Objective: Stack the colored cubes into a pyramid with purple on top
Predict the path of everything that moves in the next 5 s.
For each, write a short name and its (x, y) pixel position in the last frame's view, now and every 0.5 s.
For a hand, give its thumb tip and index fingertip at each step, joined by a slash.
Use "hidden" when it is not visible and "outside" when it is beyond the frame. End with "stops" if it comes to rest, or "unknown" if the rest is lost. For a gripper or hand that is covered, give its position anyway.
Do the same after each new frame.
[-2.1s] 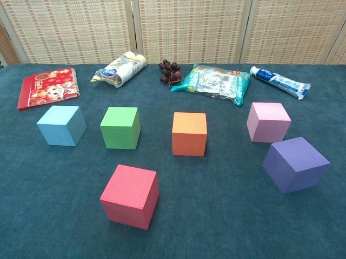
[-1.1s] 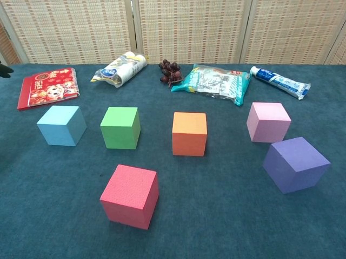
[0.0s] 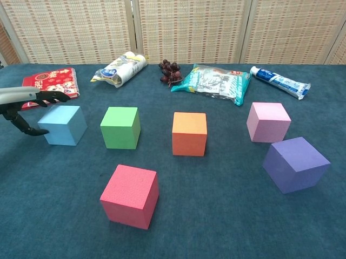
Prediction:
light blue cube: (63, 125) (76, 125) (89, 127) (95, 127) (98, 128) stops
green cube: (121, 128) (121, 128) (121, 128) (124, 128) (128, 129) stops
left robot hand: (49, 131)/(70, 99) (64, 132)/(82, 106) (78, 133)/(95, 107) (84, 133)/(102, 107) (88, 134)/(105, 108) (89, 135)/(106, 108) (86, 140)/(109, 105) (59, 111)/(82, 70) (40, 121)/(66, 77) (36, 127)/(63, 83) (33, 128)/(60, 84)
right robot hand: outside outside outside outside outside outside outside outside (242, 122)/(220, 73) (214, 133)/(201, 96) (194, 137)/(189, 106)

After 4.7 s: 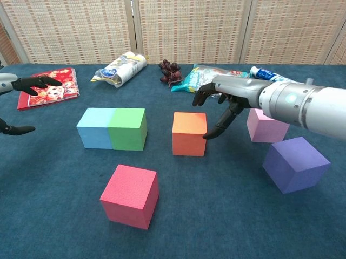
orange cube: (189, 134) (184, 131) (175, 128) (162, 128) (157, 129) stops
left robot hand: (36, 128)/(62, 84) (32, 128)/(58, 84) (29, 128)/(55, 83) (29, 128)/(55, 83) (29, 129)/(55, 85) (29, 130)/(55, 86) (28, 131)/(54, 86) (28, 131)/(54, 87) (28, 131)/(53, 89) (48, 129)/(71, 92) (77, 130)/(100, 95)
right robot hand: (203, 137)/(194, 105) (190, 136)/(186, 107) (176, 135)/(176, 108) (163, 134)/(164, 108) (158, 135)/(159, 109) (158, 136)/(159, 110) (159, 137)/(160, 111) (158, 139)/(156, 104) (168, 132)/(159, 89) (223, 93)/(209, 42) (276, 69)/(261, 12)

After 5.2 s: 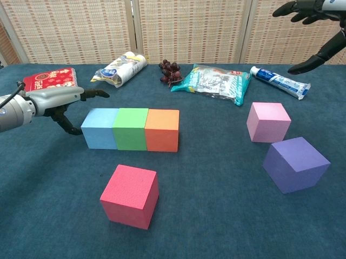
light blue cube: (102, 128) (109, 129) stops
green cube: (131, 129) (139, 129) stops
orange cube: (162, 130) (171, 130) stops
red cube: (130, 196) (130, 196) (130, 196) (130, 196) (130, 196) (128, 167) (89, 83) (115, 94) (124, 98) (123, 99) (123, 100)
left robot hand: (86, 131)/(110, 97) (93, 128)/(114, 94) (68, 120)/(99, 77) (80, 201)/(138, 153) (109, 210)/(161, 162) (117, 178)/(150, 142) (82, 84)/(98, 55) (110, 95)/(126, 69) (117, 99)/(140, 73) (116, 100)/(140, 76) (116, 103)/(141, 79)
right robot hand: (288, 71)/(272, 15) (295, 73)/(281, 17) (324, 64)/(312, 3) (339, 73)/(327, 12) (342, 78)/(329, 18) (345, 79)/(335, 19) outside outside outside outside outside

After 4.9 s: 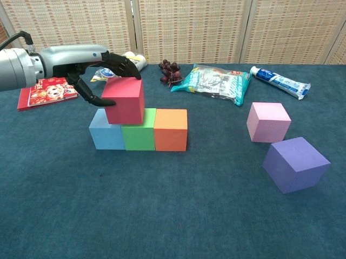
left robot hand: (116, 103)/(141, 79) (115, 104)/(139, 81) (115, 105)/(139, 82) (115, 106)/(139, 83) (114, 106)/(138, 83) (113, 106)/(139, 81) (111, 110)/(138, 81) (109, 110)/(136, 81) (106, 108)/(135, 74) (75, 97)/(101, 53) (31, 85)/(54, 42)

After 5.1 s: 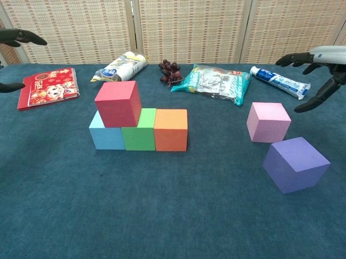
pink cube: (268, 122) (268, 122) (268, 122) (252, 93) (204, 77) (164, 92) (158, 97) (155, 100) (154, 103) stops
left robot hand: (25, 85)/(48, 44) (20, 94)/(43, 52) (16, 95)/(39, 52) (11, 97)/(35, 53) (9, 103)/(35, 58) (5, 108)/(32, 64) (4, 108)/(31, 63) (4, 110)/(30, 65) (2, 112)/(27, 67) (1, 114)/(27, 69) (1, 115)/(28, 70)
right robot hand: (294, 110)/(276, 64) (285, 127)/(268, 85) (276, 131)/(266, 104) (262, 101)/(253, 73) (213, 84)/(206, 54) (170, 99)/(166, 69) (163, 104)/(161, 74) (159, 107)/(158, 78) (158, 110)/(157, 80) stops

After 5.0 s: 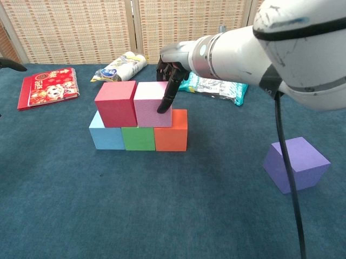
purple cube: (296, 165) (296, 165) (296, 165) (296, 165) (296, 165) (296, 165) (296, 165) (296, 165) (296, 165) (289, 149) (246, 70)
left robot hand: (1, 115)/(28, 70) (1, 116)/(27, 71) (0, 116)/(26, 70) (0, 116)/(26, 70) (0, 118)/(25, 72) (1, 118)/(27, 71) (0, 110)/(24, 63) (3, 105)/(25, 57) (3, 104)/(26, 56) (3, 107)/(26, 60) (12, 115)/(37, 70)
right robot hand: (157, 112)/(157, 83) (159, 112)/(156, 82) (157, 111)/(155, 82) (154, 111)/(153, 82) (154, 114)/(150, 81) (156, 111)/(149, 66) (225, 84)/(208, 29) (308, 143)/(271, 83) (315, 176)/(277, 129) (305, 160)/(279, 125) (262, 75)/(241, 39)

